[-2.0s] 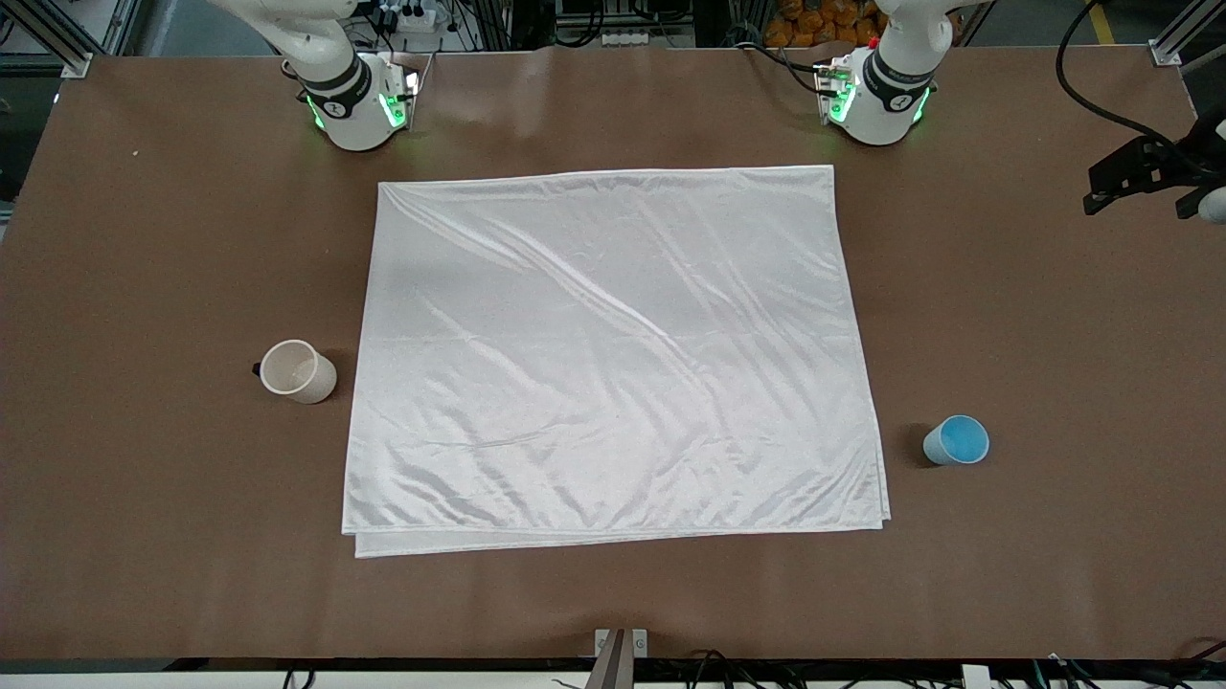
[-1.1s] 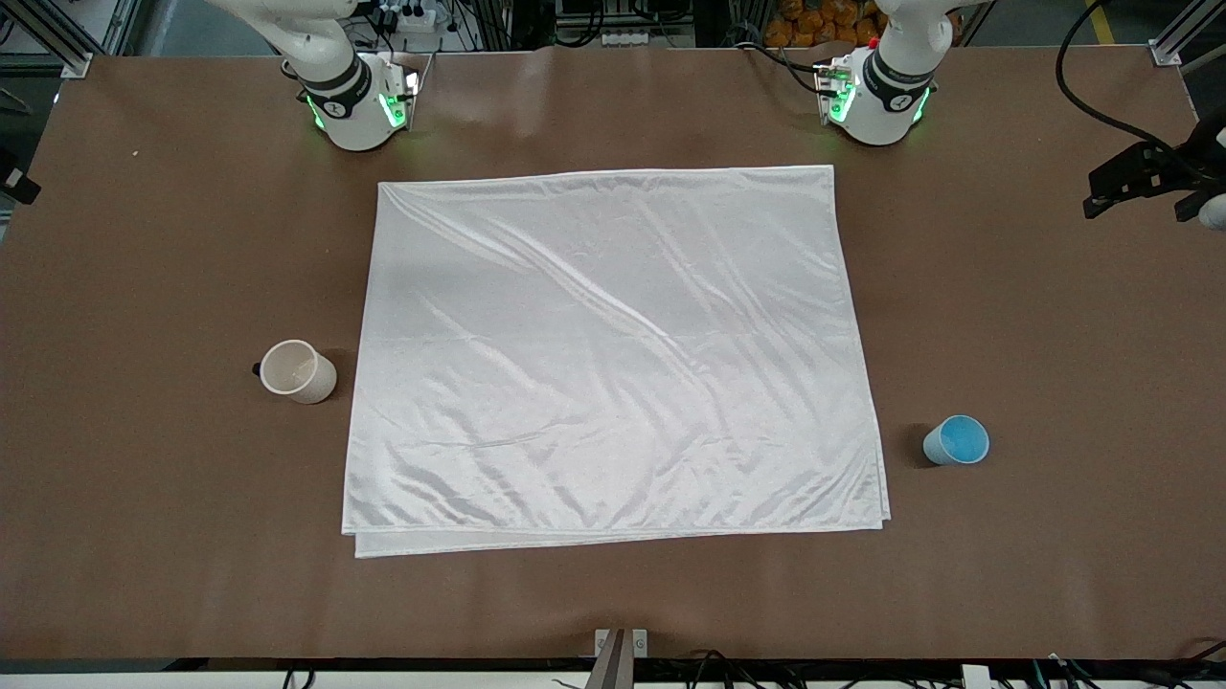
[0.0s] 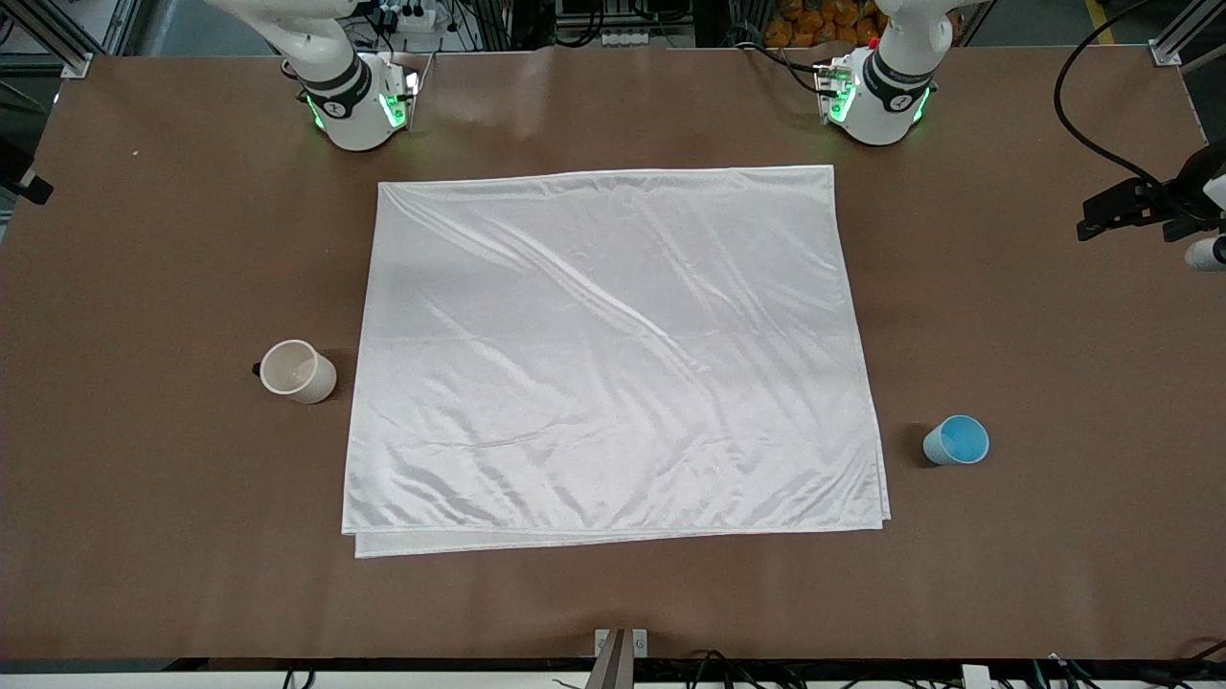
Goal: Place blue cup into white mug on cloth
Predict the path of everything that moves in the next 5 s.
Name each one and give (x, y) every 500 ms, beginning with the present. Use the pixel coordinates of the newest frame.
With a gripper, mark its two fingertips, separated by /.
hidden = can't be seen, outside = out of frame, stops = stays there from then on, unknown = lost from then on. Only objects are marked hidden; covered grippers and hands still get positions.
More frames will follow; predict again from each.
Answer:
robot's left gripper: (1081, 235)/(1161, 234) (1067, 264)/(1140, 263) (1053, 324)/(1121, 324) (1032, 364)/(1096, 365) (1006, 407)/(1069, 410) (990, 427)/(1050, 431) (976, 432)/(1033, 437) (967, 435)/(1020, 440) (992, 439)/(1003, 440) stops
robot's right gripper: outside/(40, 195) outside/(47, 199) (12, 229)/(87, 244) (95, 284)/(160, 297) (161, 327)/(219, 337) (209, 352)/(260, 360) (245, 362)/(279, 368) (261, 364)/(290, 368) (275, 364)/(304, 368) stops

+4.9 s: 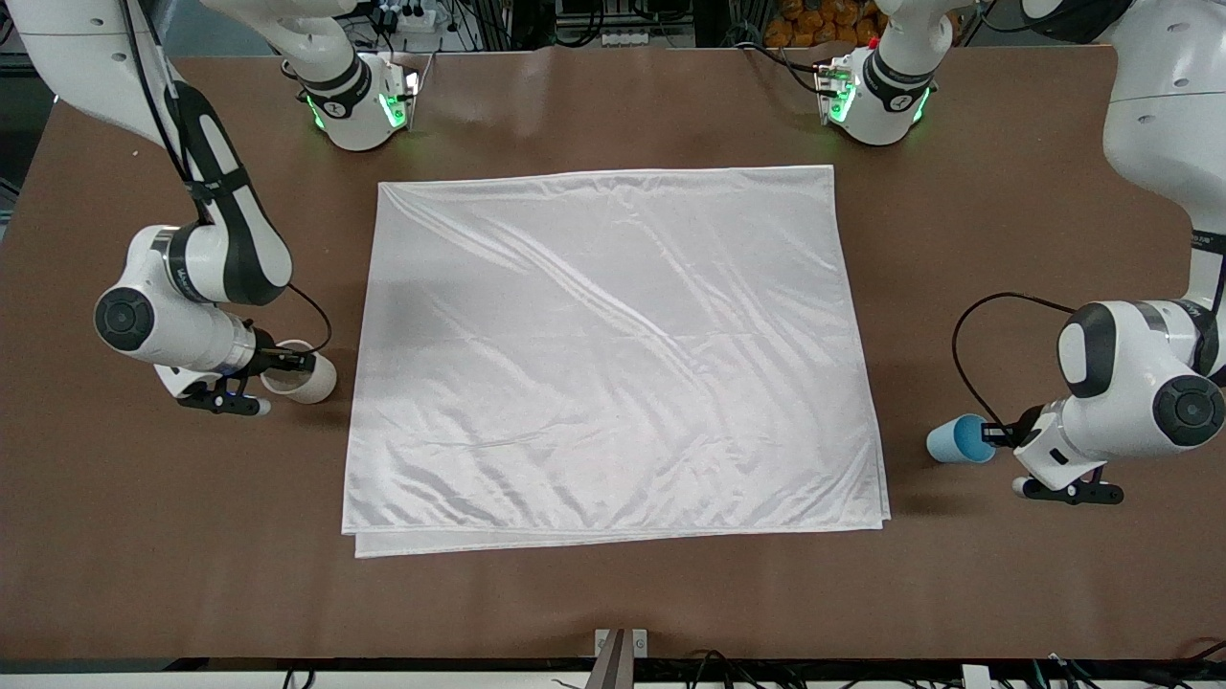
white mug: (297, 371) (297, 371) (297, 371) (297, 371) (297, 371) (297, 371) (300, 371) (302, 371) (318, 376) (409, 363) (515, 342)
blue cup: (960, 440) (969, 448) (925, 440) (906, 433) (883, 425) (870, 419) (865, 417) (861, 416) (860, 415) stops
robot's left gripper: (995, 441)/(996, 441) (1004, 448)/(1005, 448) (955, 439)/(956, 439) (936, 430)/(937, 430) (912, 420)/(913, 420) (897, 414)/(898, 414) (893, 413)/(895, 413) stops
robot's right gripper: (278, 363)/(307, 367) (260, 368)/(292, 373) (207, 369)/(237, 378) (224, 365)/(246, 386) (227, 363)/(241, 394) (240, 362)/(253, 394) (249, 364)/(260, 392) (256, 377)/(260, 385) (264, 384)/(268, 392) (355, 369)/(359, 378) (471, 336)/(475, 345)

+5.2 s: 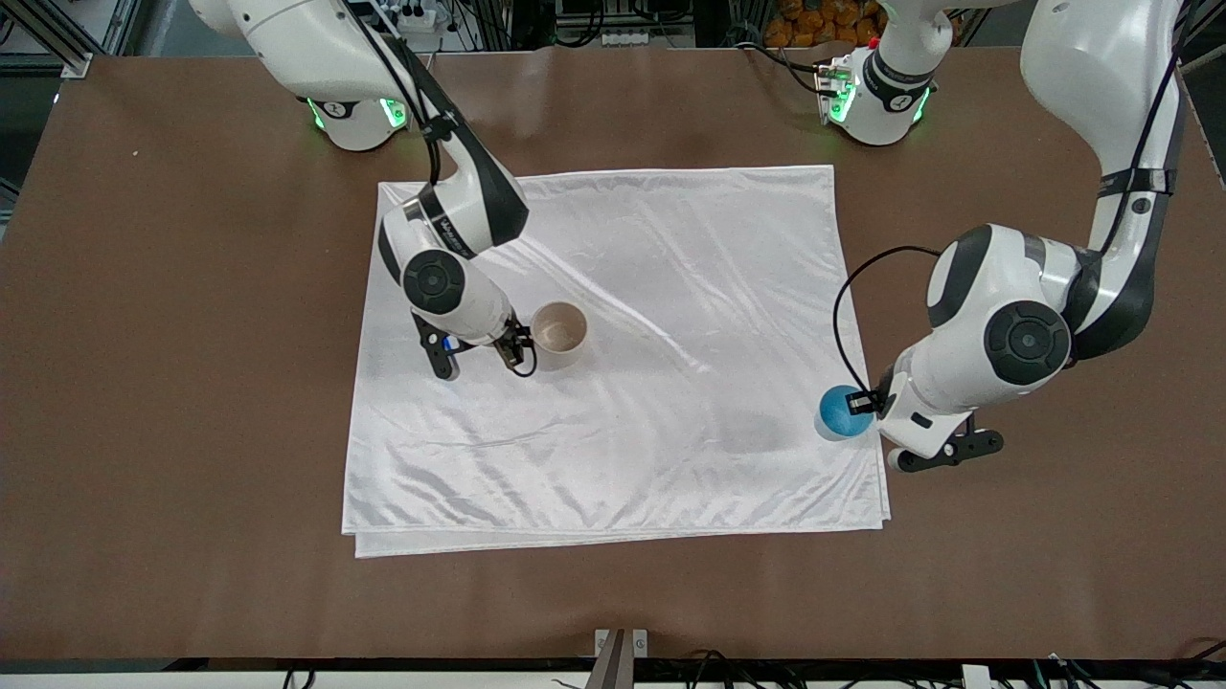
white mug: (557, 333) (582, 335) (607, 337) stops
blue cup: (845, 411) (799, 392) (753, 373) (704, 350) (643, 325) (601, 315) (593, 319) (598, 324) (602, 330) (609, 334) (612, 335)
robot's left gripper: (869, 405)/(871, 405) (838, 391)/(839, 390) (778, 362)/(779, 361) (728, 337)/(729, 337) (667, 311)/(668, 311) (619, 295)/(620, 295) (612, 305)/(613, 304) (619, 312)/(620, 312) (623, 315)/(624, 315) (630, 321)/(631, 320) (624, 326)/(640, 318)
robot's right gripper: (509, 333)/(513, 342) (561, 337)/(565, 346) (556, 329)/(569, 358) (476, 319)/(503, 369) (328, 303)/(364, 353) (178, 263)/(222, 308) (35, 230)/(95, 265) outside/(15, 237) outside/(15, 253) outside/(20, 241) outside/(40, 229)

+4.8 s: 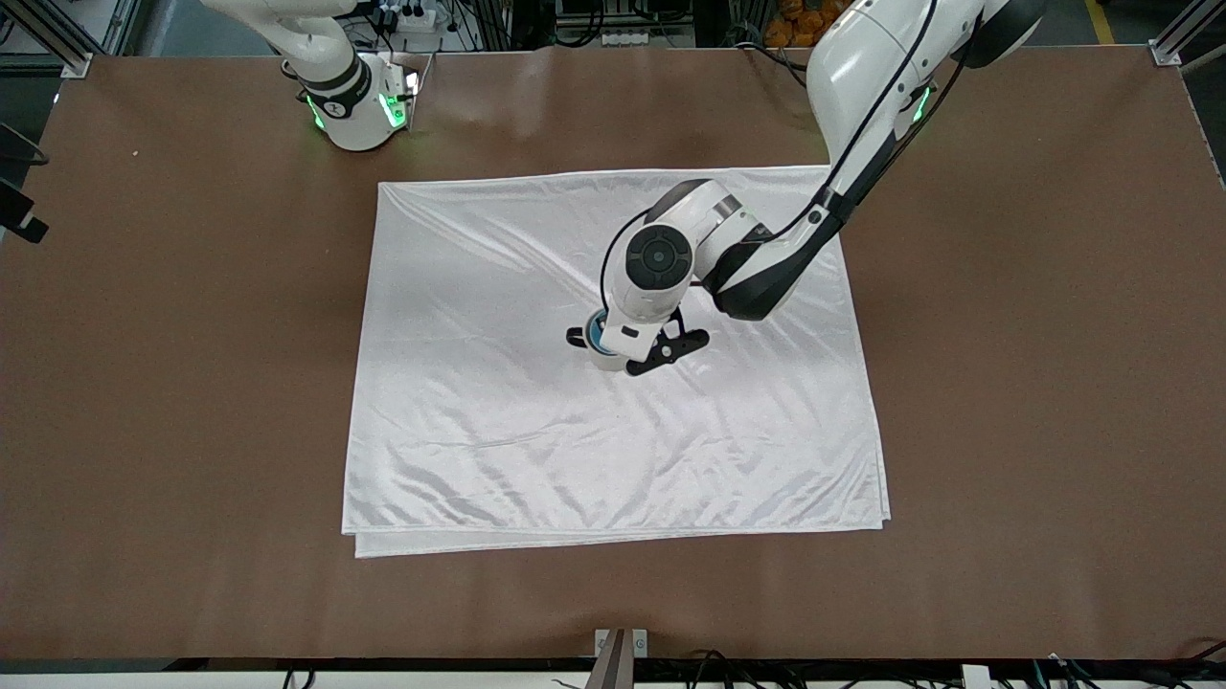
robot's left gripper: (631, 322)/(633, 321) (614, 335)/(651, 319) (682, 391)/(738, 372) (868, 449)/(929, 433) (972, 440)/(1041, 434) (1032, 374)/(1110, 372) (1045, 310)/(1128, 306) (1072, 242)/(1154, 241) (1074, 228)/(1155, 229) (1078, 228)/(1161, 229) (1082, 232)/(1166, 233)

